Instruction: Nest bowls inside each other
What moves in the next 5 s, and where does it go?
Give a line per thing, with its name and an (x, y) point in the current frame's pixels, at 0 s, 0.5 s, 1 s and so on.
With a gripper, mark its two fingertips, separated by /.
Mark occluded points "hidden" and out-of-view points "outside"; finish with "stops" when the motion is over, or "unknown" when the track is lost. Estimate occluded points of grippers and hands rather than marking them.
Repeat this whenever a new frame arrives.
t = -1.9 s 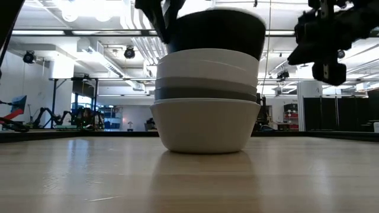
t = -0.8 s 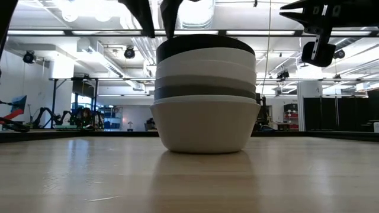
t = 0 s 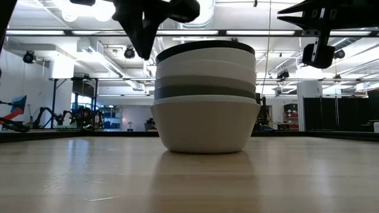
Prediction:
white bowl: hidden hidden hidden hidden hidden hidden (72, 16) (189, 1) (221, 8) (221, 32) (213, 28)
left gripper: (145, 60)/(147, 60) (116, 15)/(118, 15) outside outside outside outside outside outside (195, 9)/(200, 7) (197, 32)/(201, 30) (189, 28)/(193, 26)

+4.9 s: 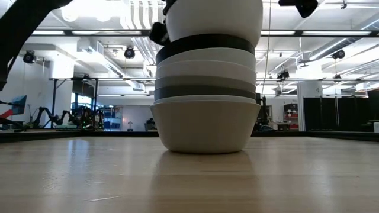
white bowl: (214, 24) (205, 47) (207, 49) (207, 58) (207, 58) (207, 55) stops
left gripper: (191, 25)/(195, 22) (184, 40)/(188, 39) (185, 43)/(192, 41) (184, 44)/(199, 43) (189, 26)/(198, 8) (181, 32)/(188, 24) (176, 36)/(182, 33) outside outside outside outside
right gripper: outside outside outside outside (236, 31)/(237, 34) (233, 28)/(234, 31) (231, 16)/(232, 19) (230, 6)/(231, 9) (228, 18)/(230, 21) (226, 33)/(229, 35) (220, 54)/(226, 56)

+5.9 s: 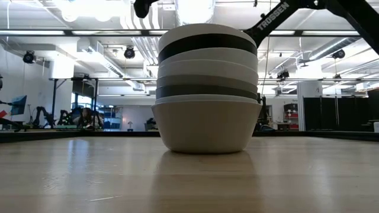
white bowl: hidden hidden hidden (213, 15) (194, 1) (199, 10) (205, 29) (208, 38) (210, 44) stops
left gripper: outside outside outside outside outside outside (115, 5)/(117, 6) (115, 6)/(116, 7) (115, 8)/(116, 9) (139, 4)/(140, 5) outside
right gripper: (211, 93)/(220, 95) (208, 96)/(212, 96) (218, 49)/(222, 50) (226, 12)/(230, 13) outside outside (229, 9)/(231, 6) (233, 13)/(232, 10) (232, 13)/(229, 11) outside outside

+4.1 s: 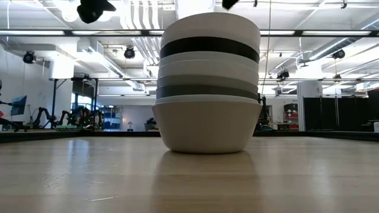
white bowl: (210, 44) (210, 44) (210, 44) (210, 48) (209, 52) (208, 54) (208, 50) stops
left gripper: (115, 9)/(117, 10) (144, 3)/(146, 4) outside outside outside (172, 25)/(172, 28) (173, 32)/(173, 35) (173, 32)/(173, 35) outside outside outside
right gripper: (228, 9)/(224, 7) outside outside outside outside (236, 24)/(236, 27) (248, 30)/(248, 33) (248, 30)/(248, 33) outside outside outside

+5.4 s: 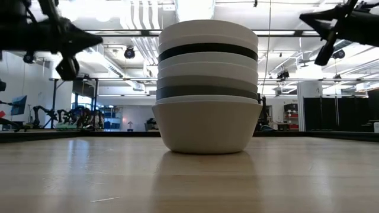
left gripper: (102, 38)/(102, 41) (103, 64)/(103, 67) (104, 74)/(104, 77) (105, 77)/(105, 80) stops
right gripper: (300, 15)/(300, 18) (291, 59)/(292, 62) (291, 74)/(291, 77) stops

